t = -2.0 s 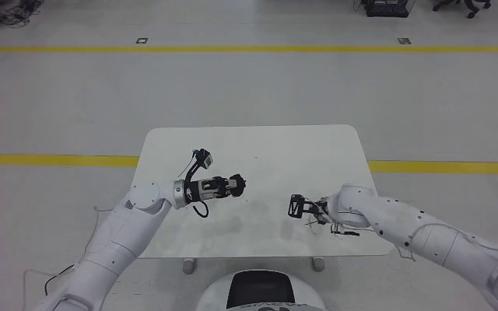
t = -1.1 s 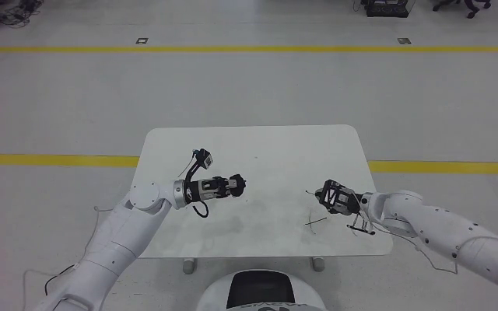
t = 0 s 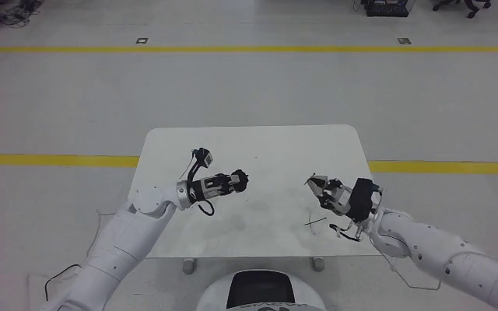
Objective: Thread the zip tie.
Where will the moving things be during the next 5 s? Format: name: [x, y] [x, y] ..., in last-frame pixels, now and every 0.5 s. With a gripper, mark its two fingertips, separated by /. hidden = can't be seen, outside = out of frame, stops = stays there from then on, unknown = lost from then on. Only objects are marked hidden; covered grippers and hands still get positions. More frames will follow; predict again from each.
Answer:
black zip tie: [310, 179] [302, 189] [292, 195] [283, 200] [279, 201] [277, 200] [275, 199] stops
black zip tie: [241, 178] [254, 193] [259, 200] [260, 204] stops
robot's left gripper: [247, 178]/[247, 178] [258, 190]/[258, 190] [264, 196]/[264, 196] [264, 203]/[264, 203] stops
robot's right gripper: [307, 179]/[307, 179] [303, 190]/[303, 189] [293, 190]/[293, 189] [280, 201]/[280, 200] [277, 202]/[277, 201] [274, 201]/[274, 200] [273, 199]/[273, 199] stops

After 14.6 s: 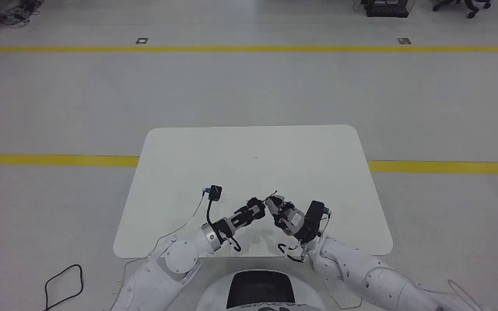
black zip tie: [268, 198] [267, 199] [271, 197] [269, 197] [256, 187] [246, 189] [245, 190] [246, 190] [246, 190] [245, 191] [235, 191]
black zip tie: [258, 205] [258, 205] [258, 205] [256, 203] [247, 195] [238, 197] [236, 198] [237, 199] [237, 199] [237, 200] [228, 199]
robot's left gripper: [263, 204]/[263, 204] [263, 204]/[263, 204] [263, 204]/[263, 204] [263, 204]/[263, 204] [250, 192]/[250, 192] [242, 194]/[242, 194] [241, 196]/[241, 196] [242, 196]/[242, 196] [242, 197]/[242, 196] [242, 197]/[242, 197] [234, 195]/[234, 195]
robot's right gripper: [266, 197]/[267, 197] [265, 198]/[265, 198] [265, 202]/[269, 195] [265, 224]/[284, 192] [276, 237]/[289, 200] [272, 238]/[284, 205] [273, 227]/[286, 204] [267, 236]/[280, 213] [267, 236]/[280, 214] [268, 234]/[281, 212] [265, 233]/[275, 212]

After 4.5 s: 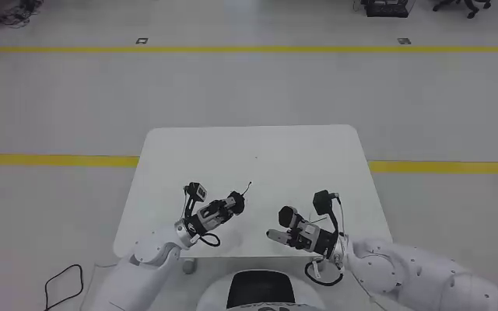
black zip tie: [245, 191] [235, 191] [231, 191] [238, 197] [250, 202] [257, 199] [264, 197] [269, 194] stops
black zip tie: [237, 200] [228, 199] [224, 200] [231, 205] [243, 211] [251, 210] [258, 209] [265, 208] stops
robot's left gripper: [242, 197]/[242, 197] [234, 195]/[234, 195] [228, 196]/[228, 196] [238, 204]/[237, 203] [246, 209]/[246, 209] [260, 214]/[259, 214] [266, 214]/[266, 213] [272, 207]/[272, 206] [270, 202]/[270, 202] [272, 203]/[271, 203] [274, 205]/[274, 205]
robot's right gripper: [268, 234]/[281, 212] [265, 233]/[275, 212] [270, 227]/[277, 218] [285, 218]/[281, 222] [302, 216]/[287, 225] [319, 205]/[289, 226] [313, 199]/[283, 225] [314, 191]/[277, 219] [311, 187]/[273, 216] [291, 191]/[272, 209] [282, 196]/[272, 205]

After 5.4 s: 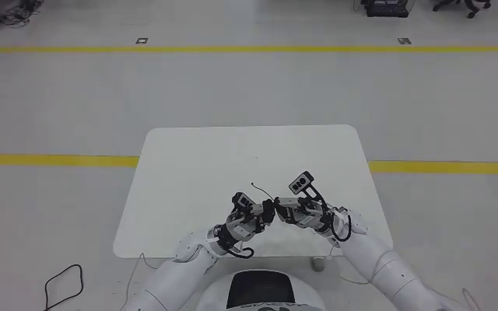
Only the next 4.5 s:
black zip tie: [265, 192] [268, 194] [270, 197] [272, 200] [274, 201] [277, 201] [279, 201] [281, 201] stops
robot's right gripper: [279, 200]/[275, 203] [277, 203]/[277, 203] [281, 203]/[280, 203] [285, 202]/[284, 202] [289, 201]/[289, 201] [292, 201]/[291, 201] [294, 200]/[294, 200] stops

